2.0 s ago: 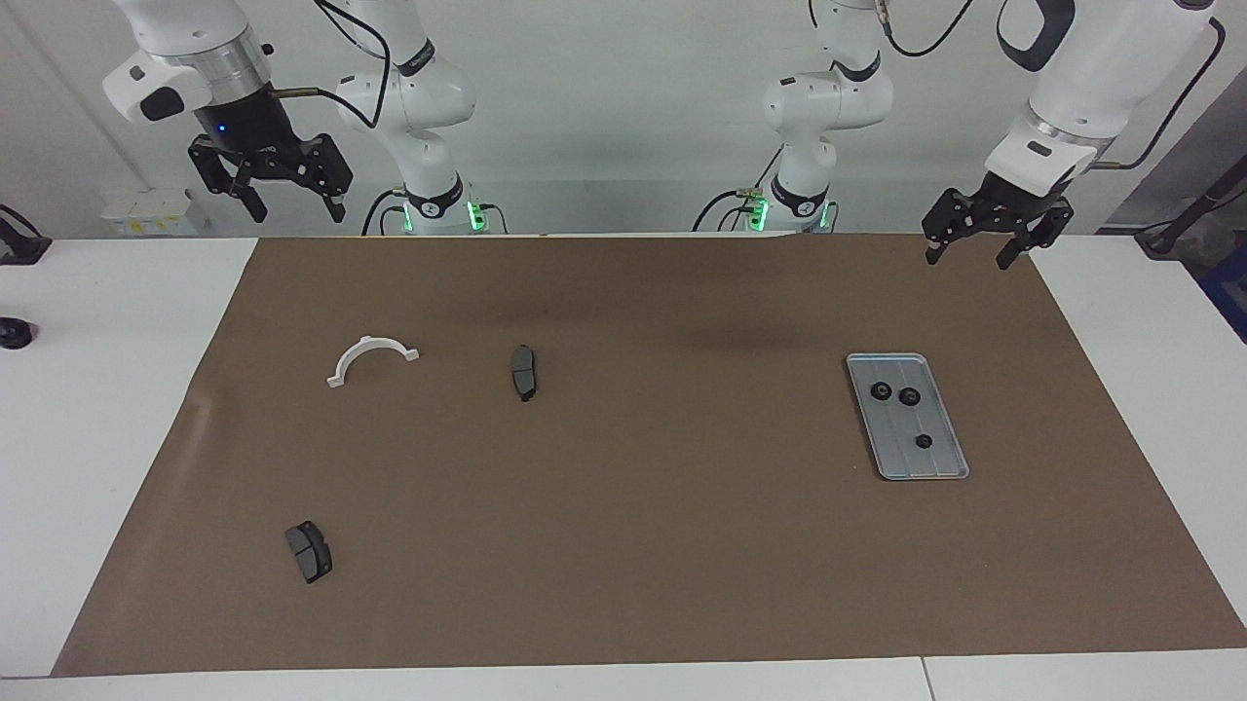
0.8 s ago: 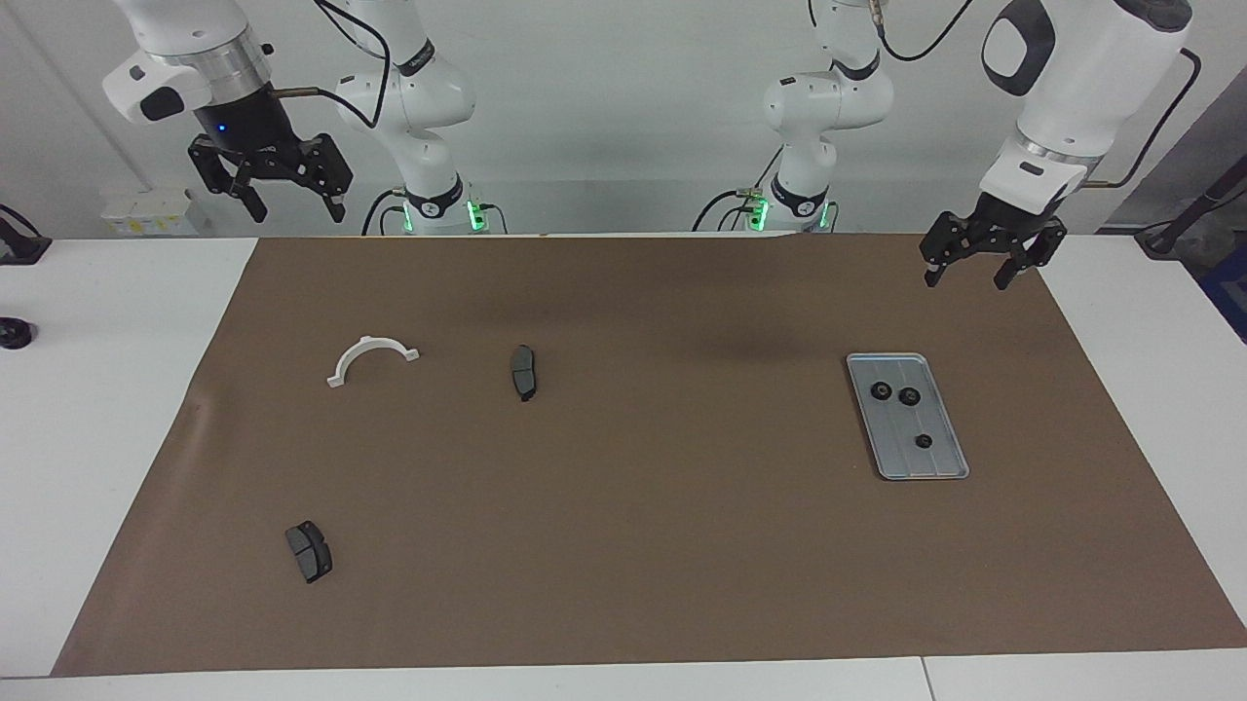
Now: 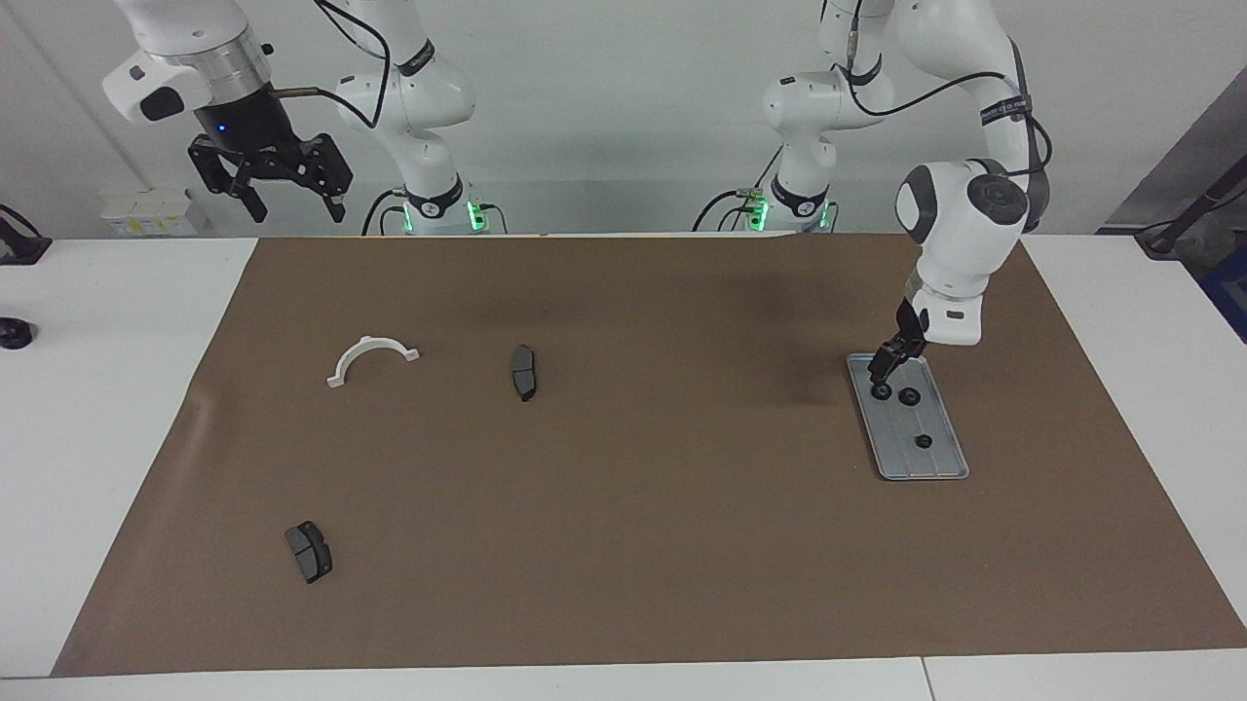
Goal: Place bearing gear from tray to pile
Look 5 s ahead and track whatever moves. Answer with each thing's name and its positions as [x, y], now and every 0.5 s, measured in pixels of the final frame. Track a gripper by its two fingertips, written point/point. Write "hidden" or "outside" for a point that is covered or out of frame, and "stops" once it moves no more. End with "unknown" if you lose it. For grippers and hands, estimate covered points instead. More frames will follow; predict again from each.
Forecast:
black bearing gear: [881, 389] [881, 389] [881, 389] [881, 389] [870, 386] [783, 394] [665, 412] [649, 423] stops
robot's left gripper: [880, 383]/[912, 357] [878, 396]/[901, 372] [876, 402]/[893, 382] [876, 402]/[889, 387] [885, 395]/[897, 384] [775, 397]/[794, 392] [648, 417]/[667, 417] [649, 424]/[696, 419] [822, 420]/[877, 410] [897, 407]/[949, 402] [889, 403]/[934, 398]
robot's right gripper: [263, 217]/[336, 217] [263, 217]/[336, 217] [263, 217]/[336, 217] [263, 217]/[336, 217] [263, 216]/[336, 217] [263, 216]/[335, 217] [262, 216]/[334, 217] [246, 215]/[317, 217] [237, 216]/[310, 214] [288, 263]/[359, 261] [415, 351]/[482, 347]

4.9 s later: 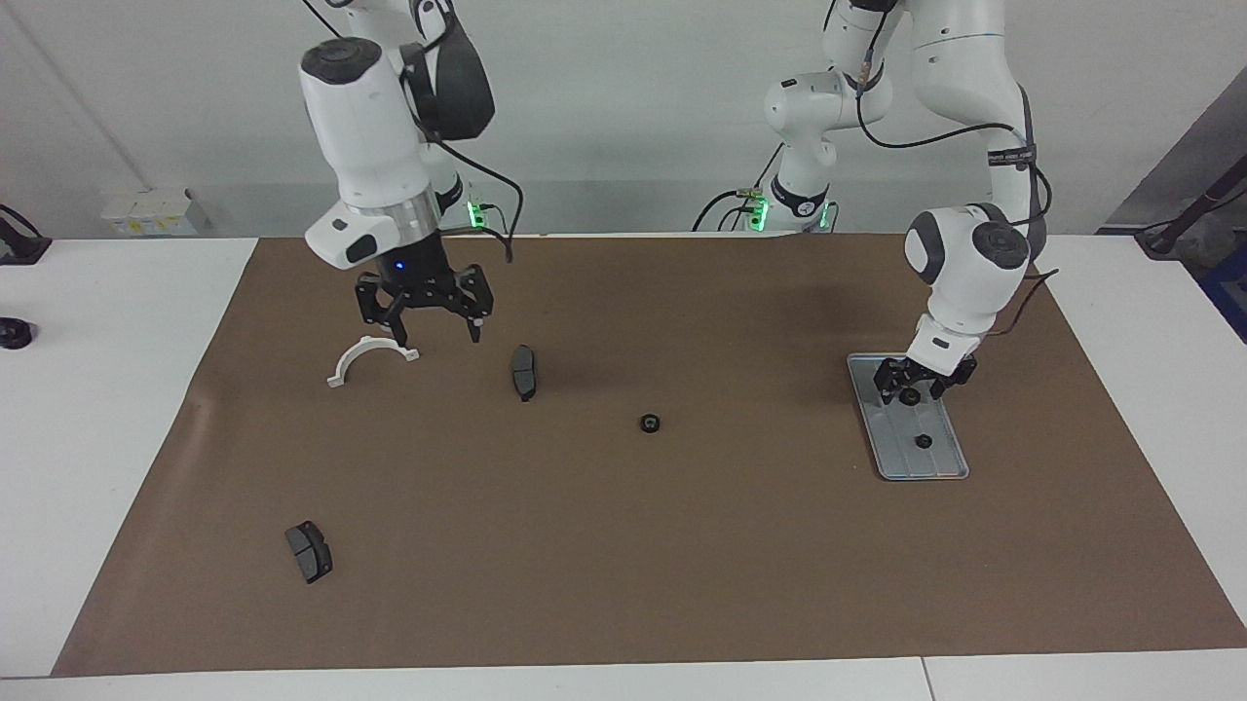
black bearing gear: [649, 423] [649, 423] [649, 423] [649, 423] [649, 423] [649, 423] [649, 423] [649, 423] [606, 439] [497, 469] [397, 477]
black bearing gear: [908, 395] [908, 395] [908, 395] [908, 395] [906, 392] [898, 380] [872, 382] [869, 383] [832, 391] [723, 411] [639, 437]
robot's left gripper: [887, 403]/[933, 398] [895, 402]/[927, 398] [899, 405]/[926, 402] [903, 406]/[922, 404] [910, 401]/[928, 398] [895, 387]/[916, 385] [866, 390]/[886, 387] [865, 392]/[886, 389] [850, 398]/[871, 396] [707, 416]/[728, 416] [629, 445]/[649, 445]
robot's right gripper: [401, 340]/[468, 336] [522, 415]/[584, 416] [613, 448]/[670, 452] [636, 437]/[691, 440] [621, 435]/[674, 439] [627, 426]/[672, 430] [639, 421]/[664, 423] [641, 421]/[660, 423] [607, 434]/[627, 437] [487, 463]/[507, 468] [379, 470]/[400, 476]

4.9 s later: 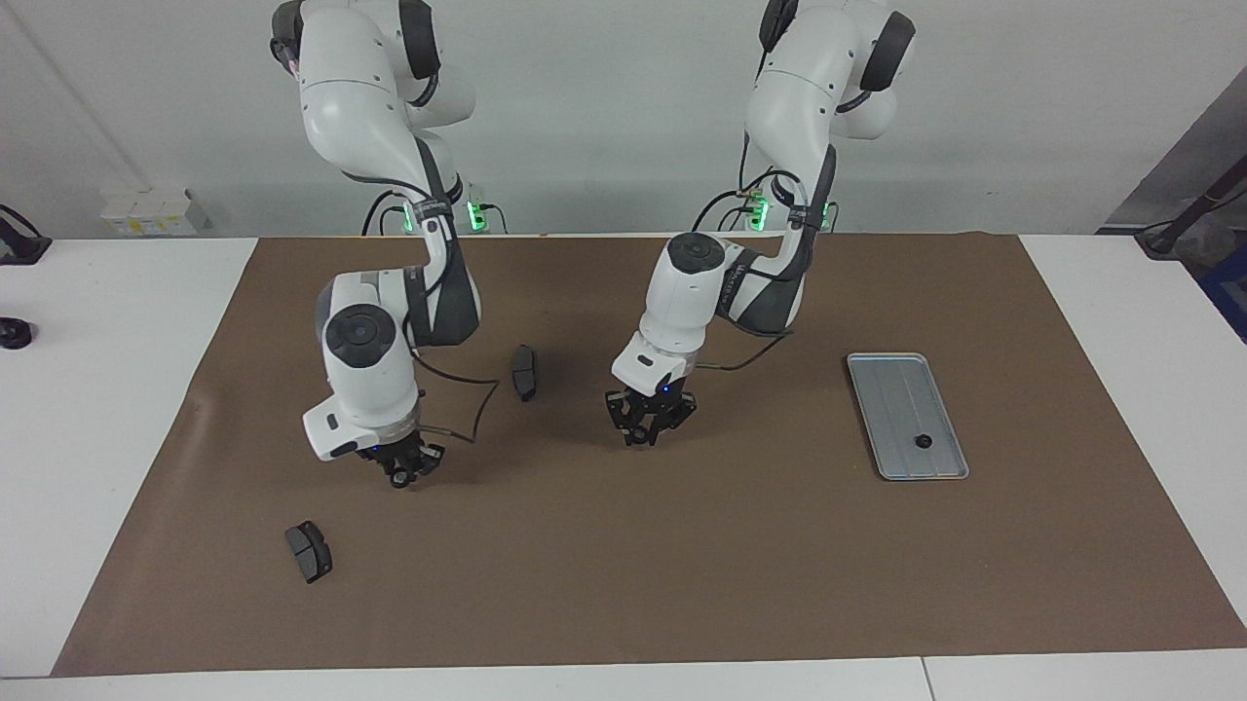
black bearing gear: [401, 479] [363, 464] stops
black bearing gear: [639, 436] [641, 441] [641, 442] [641, 442] [641, 442] [641, 442] [641, 442] [637, 443] [620, 450] [532, 483] [414, 516]
small black bearing gear: [924, 440] [924, 440] [924, 440] [924, 440] [924, 440] [924, 440] [924, 440] [926, 441] [913, 437] [808, 419] [663, 415]
robot's left gripper: [629, 444]/[648, 444] [623, 440]/[663, 439] [771, 428]/[825, 413] [921, 438]/[970, 422] [916, 440]/[958, 428] [921, 451]/[950, 442] [917, 450]/[939, 444] [923, 450]/[934, 446] [925, 446]/[937, 443] [800, 429]/[813, 426] [631, 417]/[644, 416]
robot's right gripper: [389, 471]/[409, 476] [351, 457]/[371, 462] [334, 442]/[380, 453] [411, 456]/[468, 467] [543, 446]/[599, 448] [603, 441]/[655, 439] [617, 440]/[660, 436] [625, 443]/[650, 441] [622, 446]/[641, 445] [520, 488]/[541, 489] [378, 517]/[401, 519]

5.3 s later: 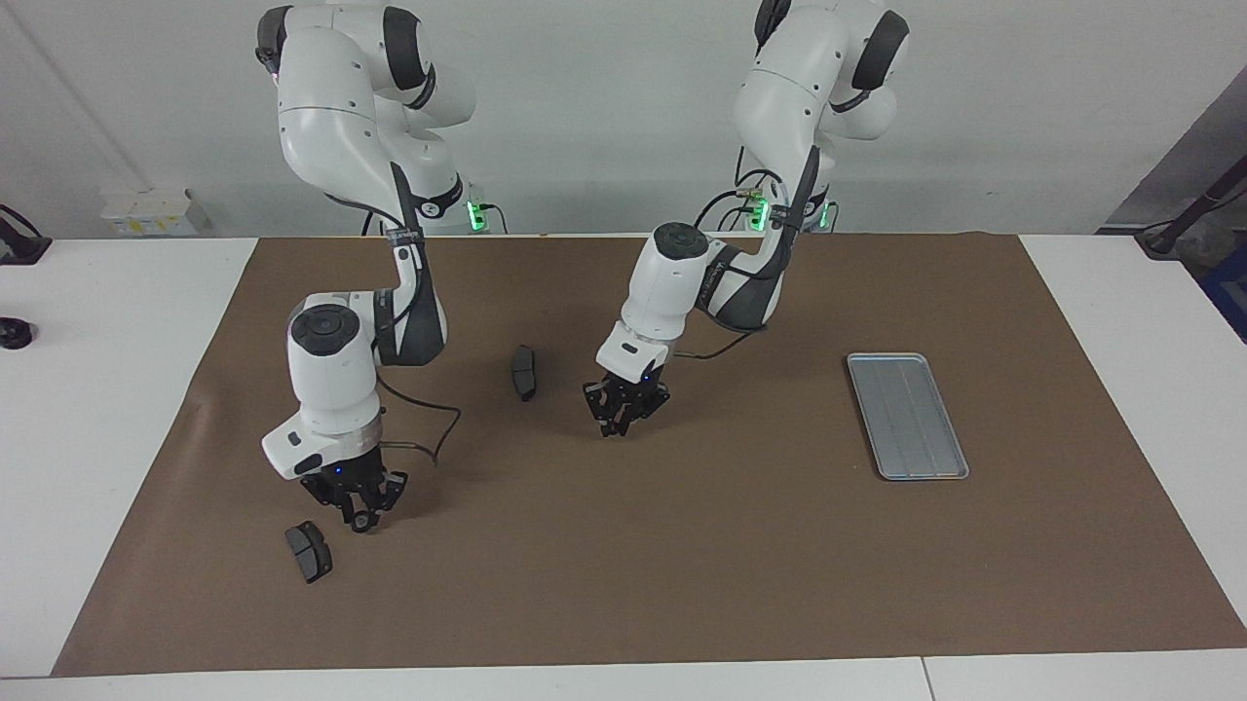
small black bearing gear: [612, 428] [616, 434] [616, 434] [616, 434] [616, 434] [616, 434] [616, 434] [612, 436] [572, 452] [483, 472] [418, 480]
robot's left gripper: [604, 435]/[618, 434] [600, 434]/[645, 430] [721, 427]/[775, 419] [854, 416]/[910, 412] [931, 375]/[991, 377] [942, 298]/[1006, 302] [944, 276]/[1009, 279] [950, 256]/[1017, 259] [952, 254]/[1018, 257] [944, 264]/[1009, 264] [945, 263]/[1010, 263]
robot's right gripper: [349, 519]/[372, 522] [353, 530]/[377, 532] [374, 524]/[425, 527] [533, 494]/[583, 490] [598, 461]/[645, 456] [601, 442]/[637, 440] [605, 436]/[629, 434] [607, 435]/[621, 434] [571, 453]/[585, 452] [462, 473]/[478, 474] [407, 477]/[422, 479]

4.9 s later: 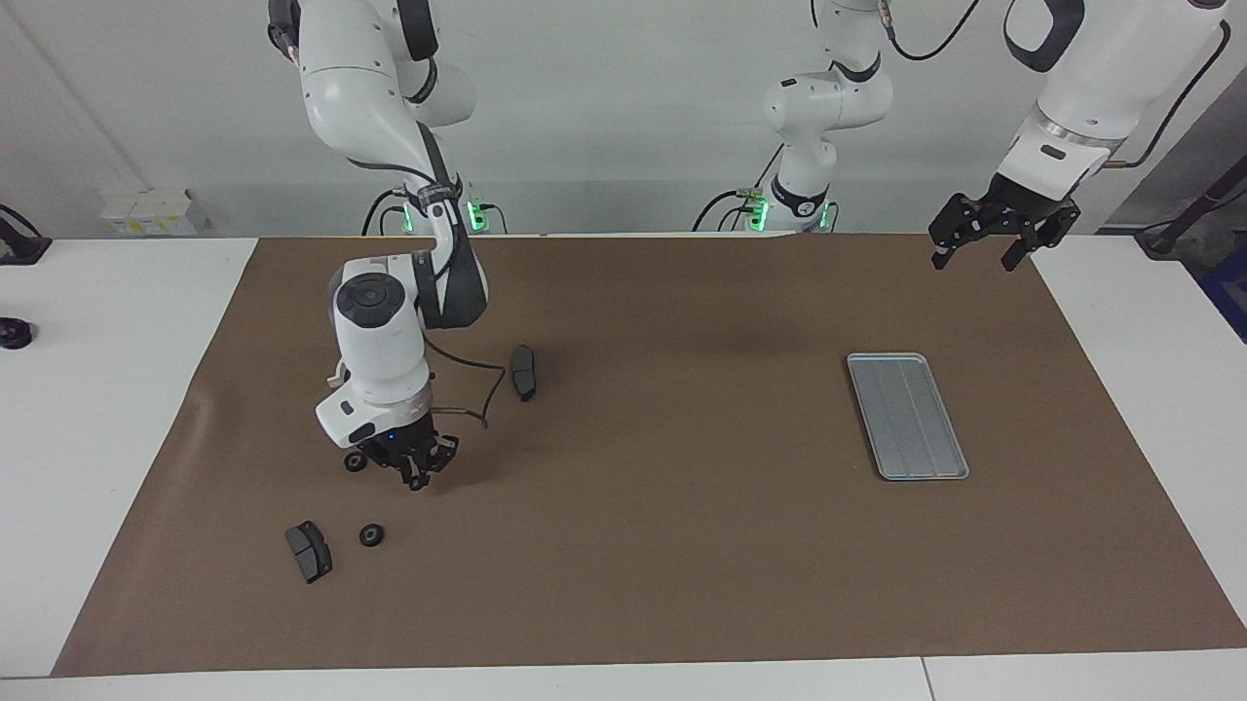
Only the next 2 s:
robot's right gripper: [408, 479]/[423, 481] [409, 464]/[445, 468] [361, 425]/[420, 435] [321, 360]/[383, 370] [305, 303]/[370, 310]

